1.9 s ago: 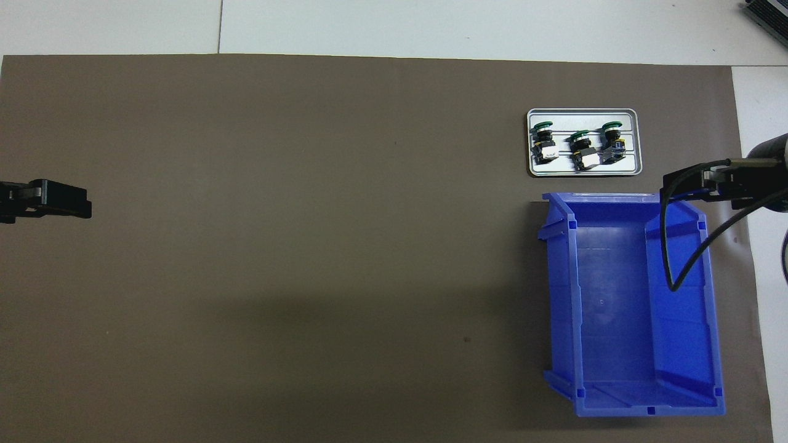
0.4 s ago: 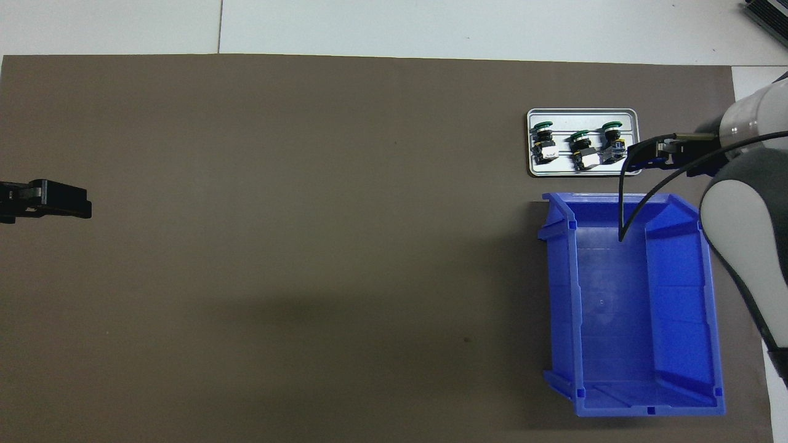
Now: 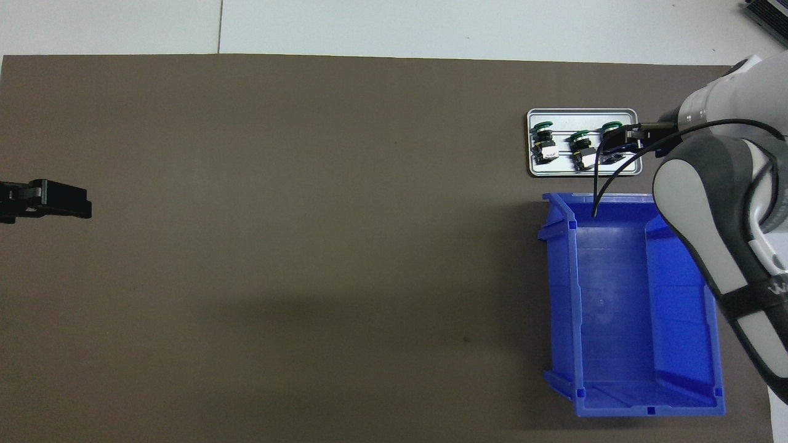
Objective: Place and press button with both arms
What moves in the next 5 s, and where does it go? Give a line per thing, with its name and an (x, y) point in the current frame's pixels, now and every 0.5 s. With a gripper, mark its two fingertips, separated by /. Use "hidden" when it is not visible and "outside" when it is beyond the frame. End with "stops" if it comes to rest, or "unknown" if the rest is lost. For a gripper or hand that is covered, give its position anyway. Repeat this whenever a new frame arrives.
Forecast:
green push button: (584, 150) (584, 150) (584, 150) (584, 150) (584, 150) (597, 145) (608, 141) hidden hidden hidden hidden
robot's right gripper: (648, 148)/(602, 149) (629, 141)/(588, 145) (611, 142)/(573, 147) (605, 146)/(568, 151) (598, 151)/(566, 156) (596, 149)/(578, 152) (610, 148)/(589, 148) (522, 171)/(504, 160) (439, 207)/(427, 189) (371, 250)/(363, 231) (346, 270)/(342, 250)

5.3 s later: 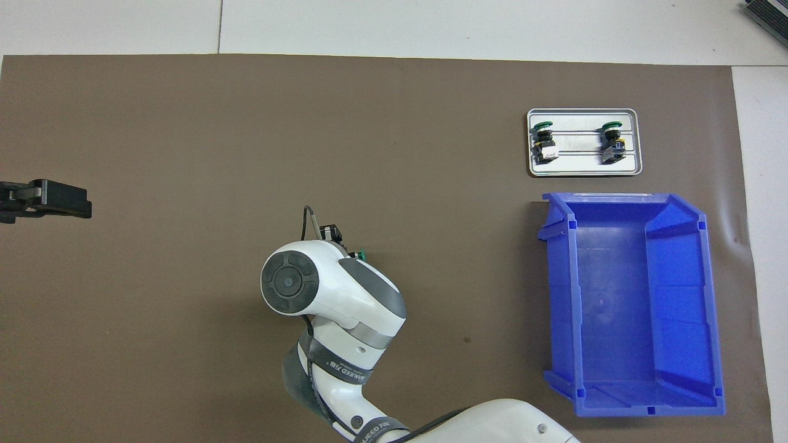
robot's left gripper: (81, 209)/(8, 214) (81, 209)/(8, 214) (89, 209)/(17, 213) (161, 200)/(92, 195) (241, 228)/(182, 212) (317, 252)/(278, 215) (343, 272)/(321, 227) (367, 274)/(350, 231) (374, 282)/(359, 242) (373, 290)/(360, 255) (372, 280)/(365, 262)
robot's right gripper: (348, 272)/(345, 252) (351, 276)/(350, 253) (375, 257)/(372, 221) (452, 245)/(437, 199) (542, 242)/(514, 196) (635, 234)/(586, 197) (712, 211)/(648, 193) (746, 193)/(679, 192) (743, 197)/(675, 201) (738, 200)/(669, 204) (751, 198)/(680, 201)

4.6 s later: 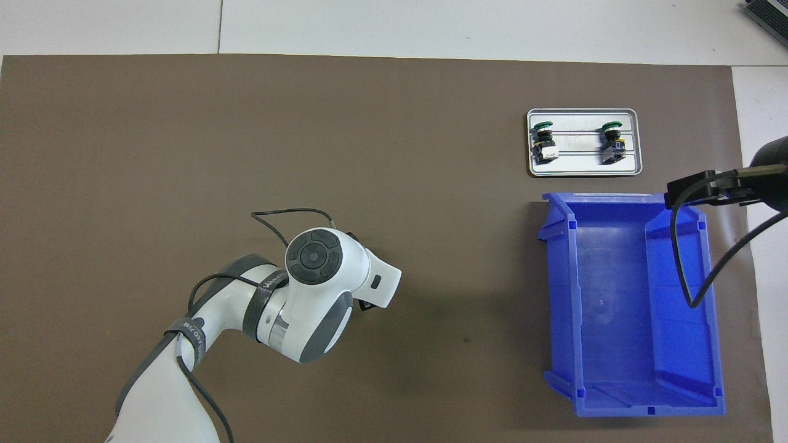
green push button: hidden hidden hidden hidden hidden (335, 219) (317, 222) (301, 229) (300, 243) (311, 260) (322, 276)
robot's left gripper: (373, 290)/(361, 255) (371, 279)/(365, 262) (371, 273)/(364, 256) (374, 250)/(365, 234) (364, 227)/(356, 211) (340, 225)/(334, 209) (323, 232)/(318, 215) (301, 235)/(296, 217) (309, 250)/(305, 232) (318, 270)/(315, 251) (332, 286)/(330, 267)

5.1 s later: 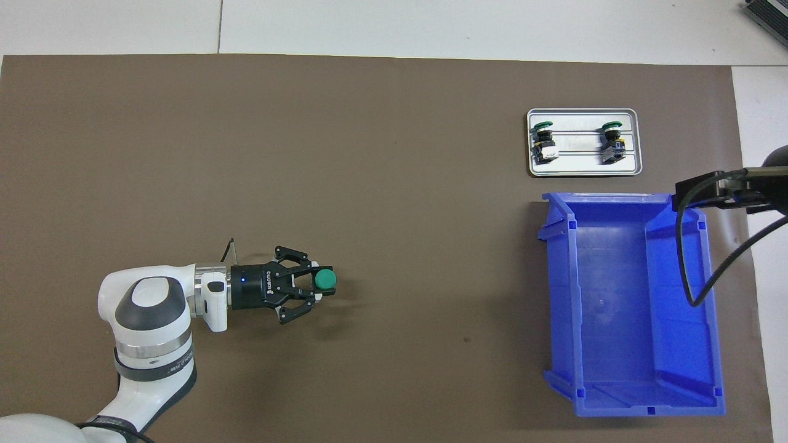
green push button: (325, 281) (343, 285) (346, 289) (346, 291) (347, 292) (347, 292) (345, 291) (341, 286) (337, 282) (333, 279) (330, 286)
robot's left gripper: (335, 288)/(333, 269) (352, 291)/(349, 272) (353, 296)/(350, 277) (355, 299)/(352, 280) (355, 299)/(352, 281) (355, 299)/(352, 281) (352, 297)/(349, 278) (349, 294)/(346, 276) (346, 292)/(342, 273) (340, 292)/(334, 265) (334, 286)/(326, 256)

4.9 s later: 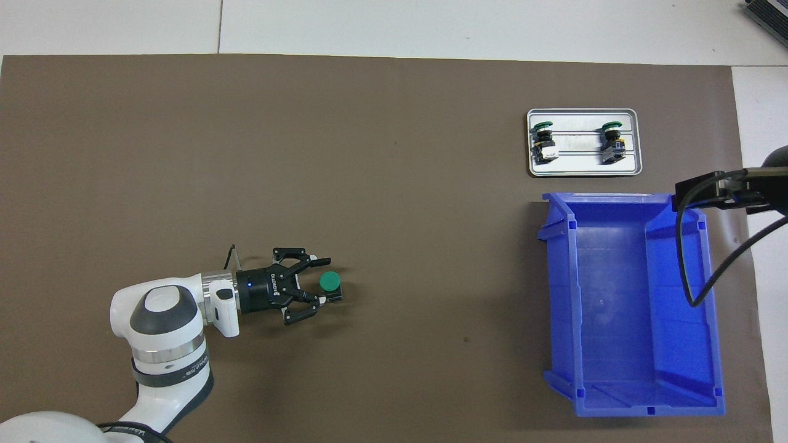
robot's left gripper: (335, 289)/(328, 259) (335, 280)/(325, 249) (332, 271)/(319, 241) (336, 225)/(313, 202) (343, 210)/(301, 196) (322, 203)/(270, 194) (286, 155)/(233, 153) (243, 110)/(189, 107) (217, 95)/(161, 76) (169, 109)/(117, 70) (161, 147)/(113, 109)

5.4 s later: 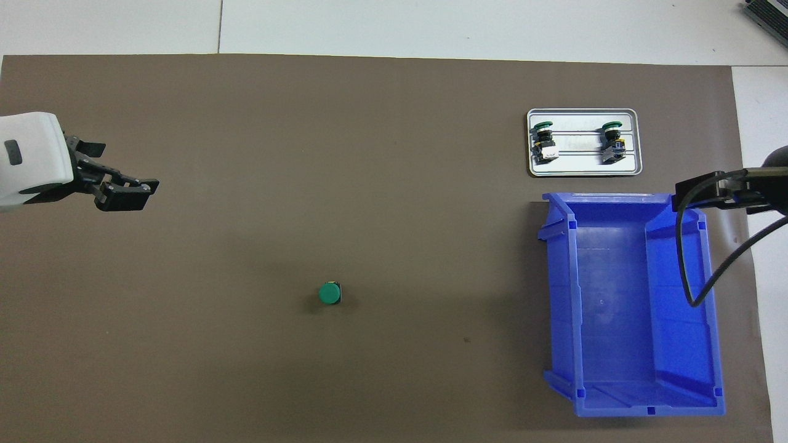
robot's left gripper: (148, 185)/(97, 150) (133, 208)/(72, 185) (191, 233)/(128, 222) (261, 284)/(221, 277) (292, 293)/(282, 291) (319, 282)/(316, 282) (327, 290)/(324, 289) stops

